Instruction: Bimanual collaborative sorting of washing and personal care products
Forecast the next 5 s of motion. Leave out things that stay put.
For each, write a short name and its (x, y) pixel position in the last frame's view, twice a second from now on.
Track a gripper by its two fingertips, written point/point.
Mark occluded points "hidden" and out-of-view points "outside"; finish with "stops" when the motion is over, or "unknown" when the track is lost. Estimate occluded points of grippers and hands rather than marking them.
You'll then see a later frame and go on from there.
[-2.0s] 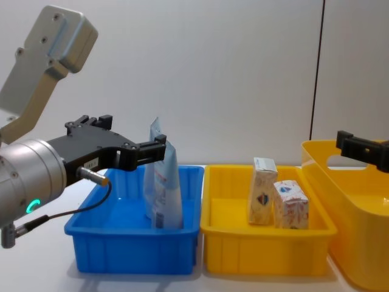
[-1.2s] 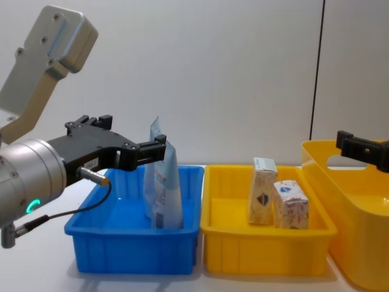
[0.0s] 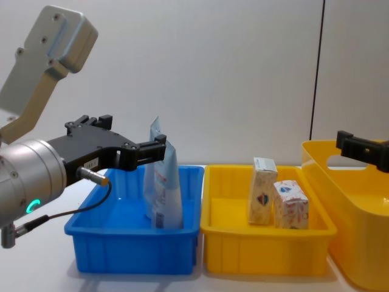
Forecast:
left gripper: (108, 121)/(162, 146) (108, 121)/(162, 146) (108, 121)/(162, 146) (107, 122)/(162, 147) (105, 124)/(160, 148) (96, 136)/(151, 160) (123, 151)/(175, 173) (135, 165)/(185, 183) (146, 172)/(192, 185) (161, 173)/(197, 182) (177, 172)/(198, 175)

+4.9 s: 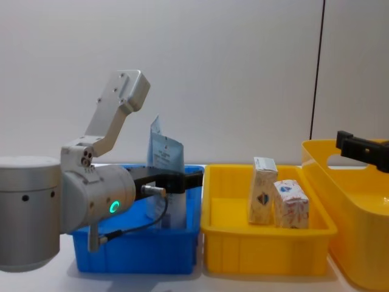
light blue and white refill pouch: (170, 190) (166, 174) (162, 158) (166, 135) (181, 99) (206, 95) (233, 109) (238, 113) (242, 118) (245, 120) (245, 120)
left gripper: (177, 175)/(199, 179) (174, 157)/(194, 160) (170, 140)/(188, 142) (175, 112)/(191, 114) (192, 70)/(205, 71) (220, 62)/(230, 62) (250, 74)/(257, 73) (255, 78)/(262, 78) (260, 83)/(267, 83) (263, 86)/(270, 86) (263, 86)/(270, 86)
right gripper: (341, 141)/(388, 134) (341, 141)/(388, 134) (341, 141)/(388, 134) (341, 141)/(388, 134) (341, 141)/(388, 134) (341, 141)/(388, 134) (337, 142)/(384, 135) (316, 147)/(361, 140) (295, 153)/(337, 145) (274, 161)/(315, 149) (249, 170)/(292, 152)

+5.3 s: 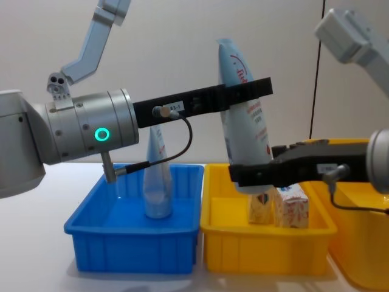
light blue and white refill pouch: (245, 120) (245, 120) (243, 120) (244, 118) (281, 85) (337, 58) (377, 52) hidden hidden hidden (388, 198)
left gripper: (263, 86)/(270, 86) (263, 86)/(270, 86) (263, 86)/(270, 86) (251, 88)/(277, 85) (243, 89)/(279, 85) stops
right gripper: (232, 173)/(275, 153) (218, 178)/(259, 159) (218, 177)/(236, 167) (219, 175)/(237, 165) (253, 145)/(271, 138) (305, 120)/(324, 116) (359, 129)/(373, 126) (384, 150)/(388, 146) outside outside outside

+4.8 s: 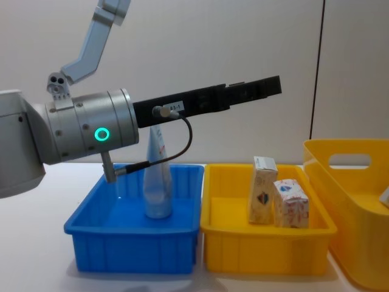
left gripper: (243, 89)/(279, 85) (243, 89)/(279, 85) (235, 97)/(272, 96) (213, 115)/(254, 120) (185, 127)/(230, 137) (157, 130)/(205, 145) (130, 125)/(181, 146) (108, 121)/(162, 146) stops
right gripper: outside (387, 155)/(388, 149) (383, 100)/(388, 97) (377, 67)/(388, 66) (360, 97)/(388, 94) (341, 132)/(388, 127) (335, 136)/(387, 130) (323, 142)/(380, 135) (291, 158)/(348, 152) (271, 182)/(327, 173) (262, 189)/(319, 179)

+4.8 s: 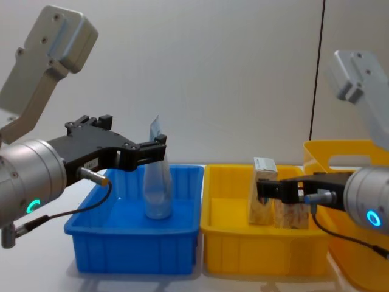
right gripper: (260, 188)/(317, 178) (264, 190)/(322, 180) (265, 193)/(324, 182) (261, 193)/(320, 182) (258, 193)/(316, 182) (257, 177)/(316, 168) (256, 158)/(316, 150) (252, 172)/(311, 164) (248, 186)/(307, 177) (250, 196)/(303, 188) (259, 200)/(302, 192)

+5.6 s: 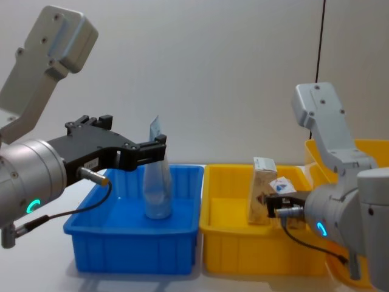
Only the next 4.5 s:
pink patterned soap box: (287, 211) (280, 193) (277, 131) (324, 72) (376, 81) (388, 128) hidden hidden hidden hidden
right gripper: (270, 205)/(300, 198) (265, 181)/(293, 175) (268, 114)/(294, 112) (319, 51)/(344, 50) (369, 43)/(388, 43) outside outside outside (387, 148)/(388, 145) (388, 128)/(388, 126)

